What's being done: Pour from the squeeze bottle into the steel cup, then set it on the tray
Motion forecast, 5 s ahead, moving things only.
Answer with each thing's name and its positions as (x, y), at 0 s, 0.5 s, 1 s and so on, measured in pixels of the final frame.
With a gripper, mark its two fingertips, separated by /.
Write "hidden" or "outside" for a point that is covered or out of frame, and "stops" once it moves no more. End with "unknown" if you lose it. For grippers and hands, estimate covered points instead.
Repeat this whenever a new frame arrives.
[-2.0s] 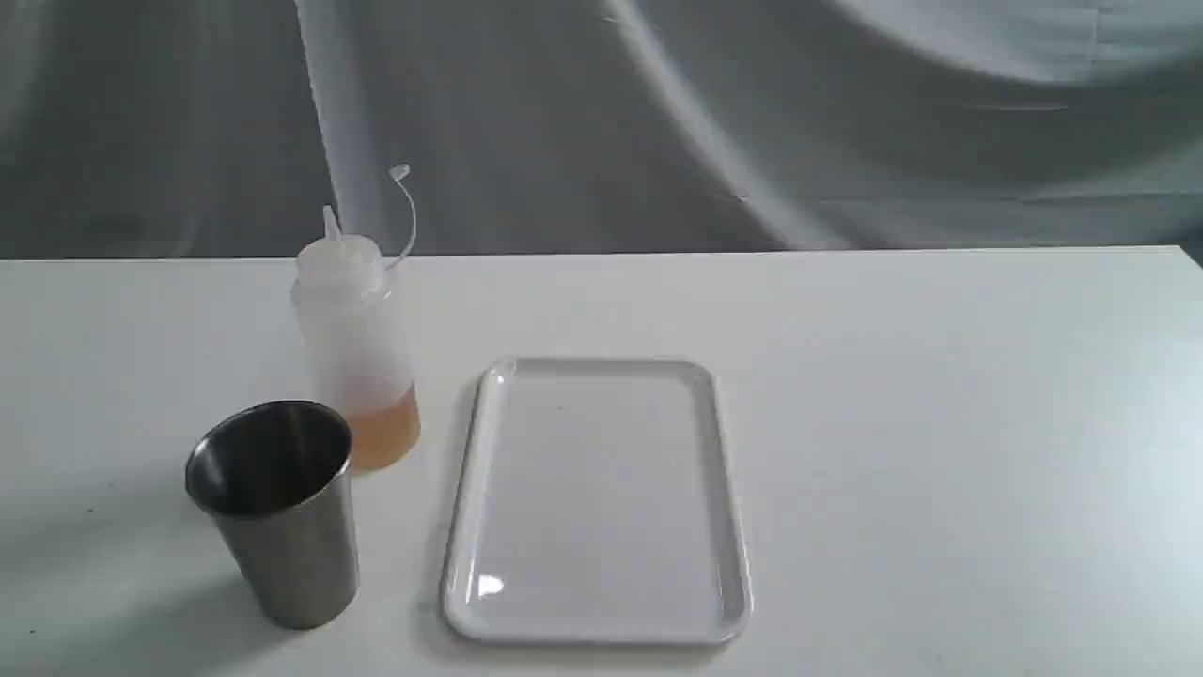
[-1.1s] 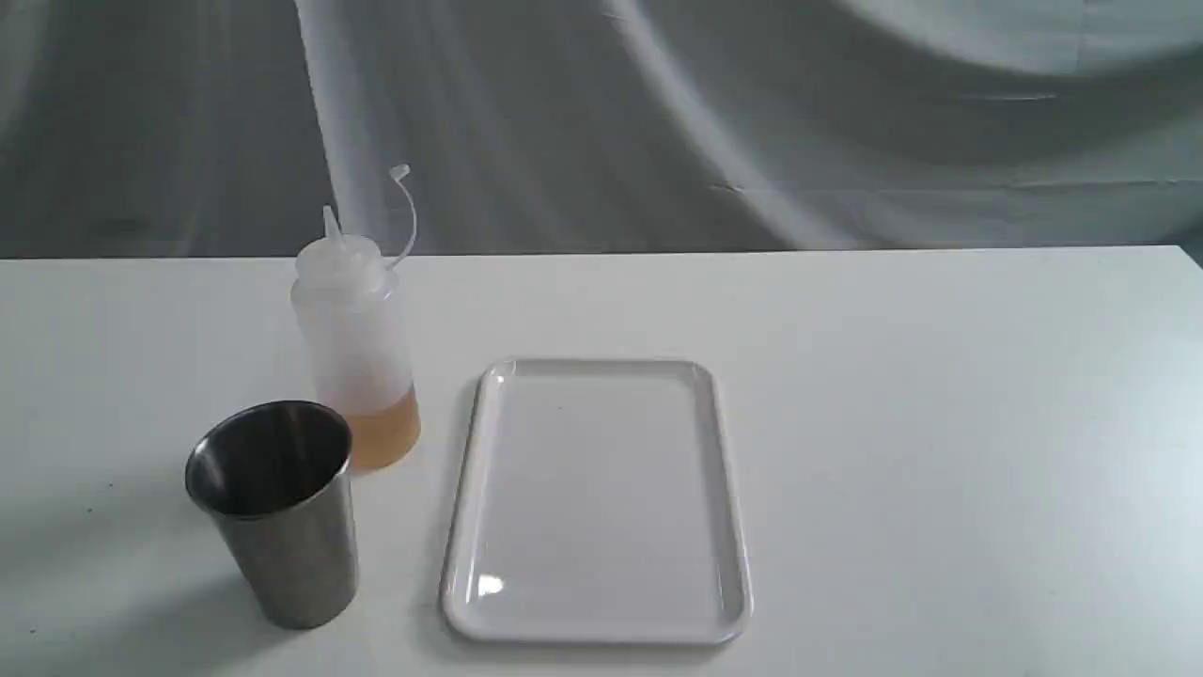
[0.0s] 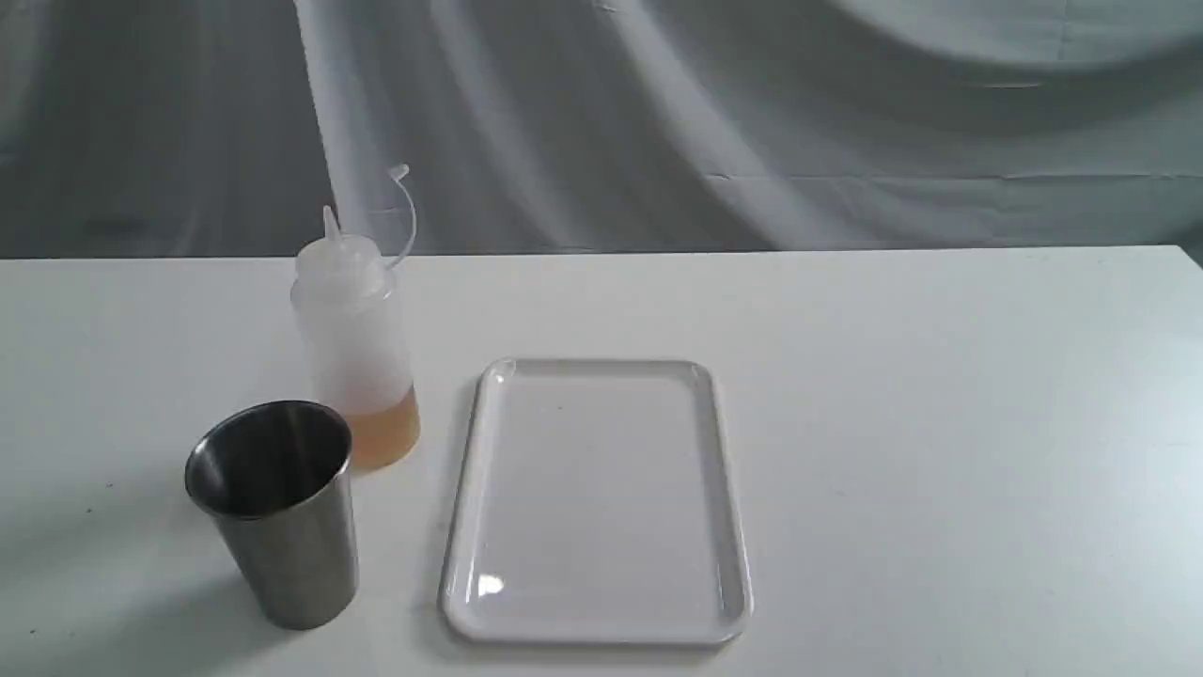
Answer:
robot's right gripper: outside outside outside (812, 77)/(812, 77) (854, 27)/(854, 27) (820, 19)/(820, 19) (690, 207)/(690, 207) (602, 257)/(602, 257) (585, 344)/(587, 340) (500, 362)/(533, 285) (445, 390)/(477, 310)

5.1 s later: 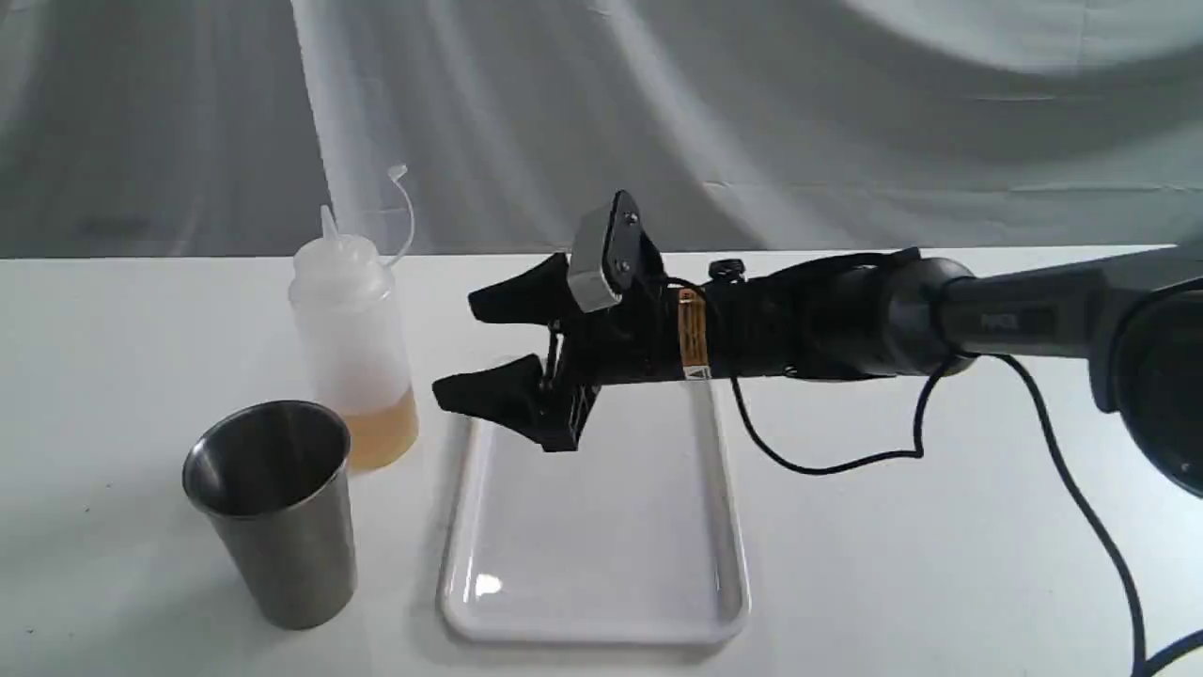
translucent squeeze bottle: (355, 352) (355, 352) (354, 351) (353, 350) (352, 350) (352, 349) (352, 348) (352, 348) (351, 349) (344, 340) (327, 279)
robot's right gripper: (439, 393)/(472, 311) (411, 410)/(448, 329) (387, 396)/(428, 322) (387, 421)/(435, 353) (356, 395)/(405, 328) (339, 398)/(388, 329) (327, 405)/(378, 339) (320, 400)/(374, 335) (310, 399)/(363, 337) (309, 397)/(359, 338) (281, 340)/(331, 279)

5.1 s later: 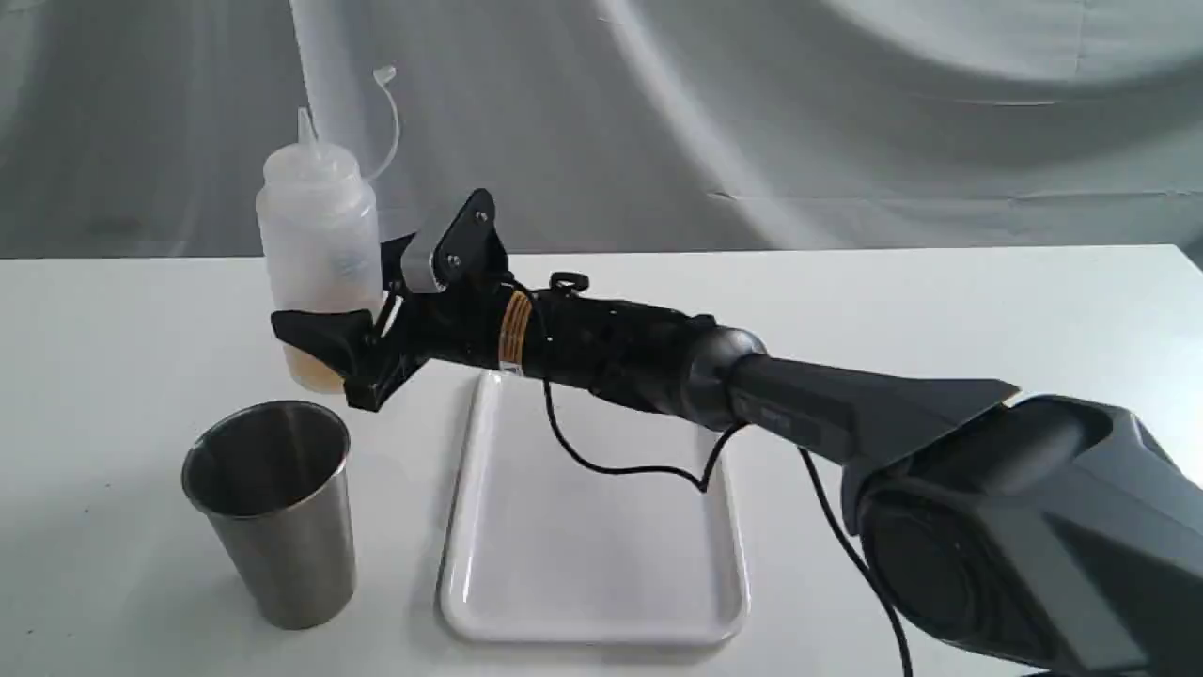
translucent squeeze bottle: (323, 267) (332, 177) (340, 126) (374, 86) (406, 14) (408, 0) (431, 27) (523, 95) (556, 204) (521, 287) (508, 305)
robot's right gripper: (281, 317)/(331, 256) (281, 222)/(332, 158) (297, 175)/(328, 100) (312, 150)/(337, 78) outside outside (340, 1)/outside (447, 97)/(548, 66) (503, 268)/(595, 211) (509, 374)/(575, 276) (540, 410)/(580, 302)

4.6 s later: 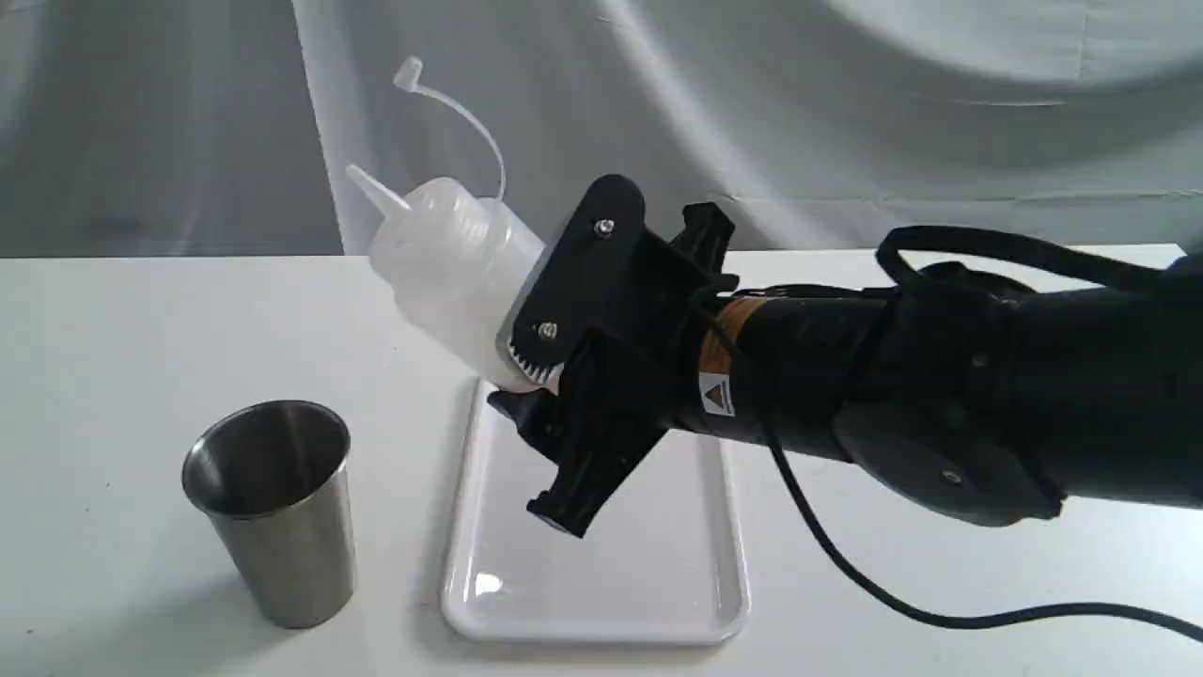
translucent squeeze bottle: (513, 303) (506, 306) (499, 309) (493, 312) (494, 310) (496, 307) (496, 297) (493, 303) (494, 305) (504, 295) (470, 275)
robot's right gripper: (510, 400)/(568, 295) (532, 418)/(566, 307) (543, 381)/(563, 269) (533, 383)/(550, 269) (541, 374)/(552, 260) (558, 358)/(556, 246) (546, 331)/(524, 222) (546, 328)/(509, 224) (548, 329)/(506, 228) (559, 317)/(516, 216) (522, 290)/(469, 194)

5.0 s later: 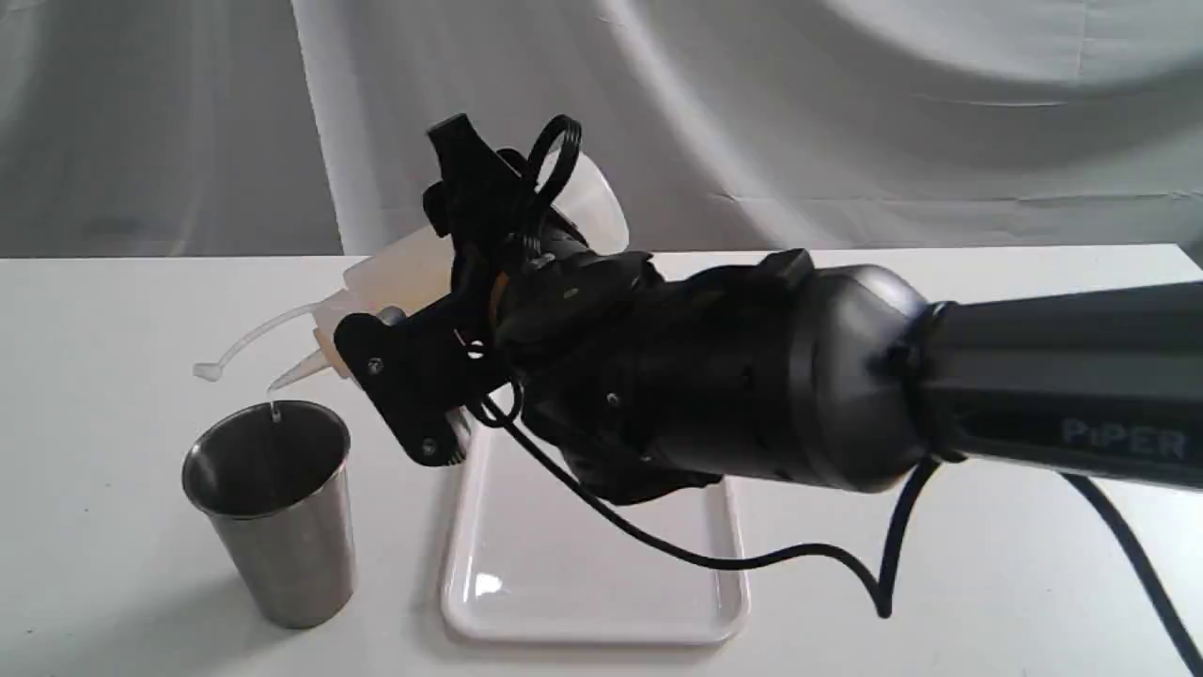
translucent squeeze bottle: (470, 275) (472, 272) (474, 271) (474, 271) (470, 288) (487, 249) (504, 209) (557, 183) (625, 174) (649, 215) (625, 265)
robot's right gripper: (522, 290)/(469, 194) (523, 282)/(463, 190) (523, 282)/(462, 191) (523, 282)/(462, 191) (519, 308)/(484, 205) (513, 280)/(541, 170) (508, 260)/(570, 166) (528, 278)/(603, 192) (576, 227)/(662, 159) (601, 269)/(688, 211) (577, 306)/(660, 252)

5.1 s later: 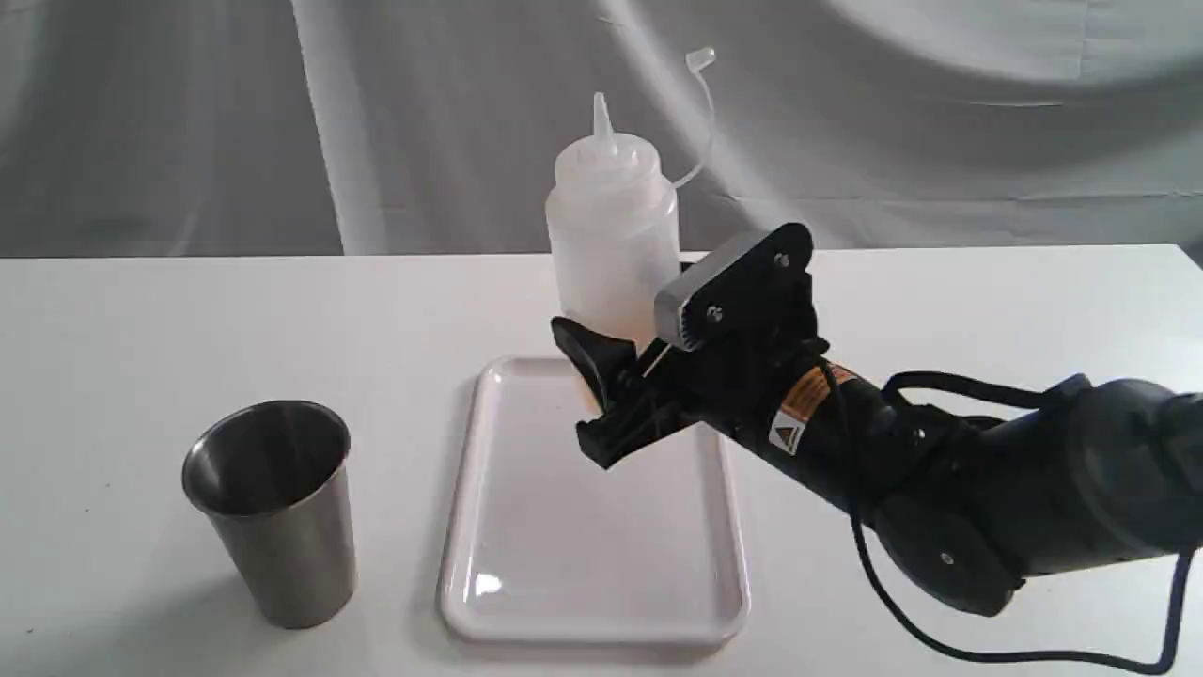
translucent squeeze bottle: (617, 278) (596, 337) (594, 377) (579, 385) (579, 410) (581, 416) stops
robot's right gripper: (567, 325)/(647, 270) (544, 386)/(618, 327) (544, 426)/(615, 368) (529, 427)/(598, 369) (531, 450)/(599, 392) (534, 466)/(600, 408) (533, 463)/(601, 411) (515, 480)/(610, 406) (511, 483)/(607, 407) (516, 513)/(617, 430) (540, 514)/(646, 426)

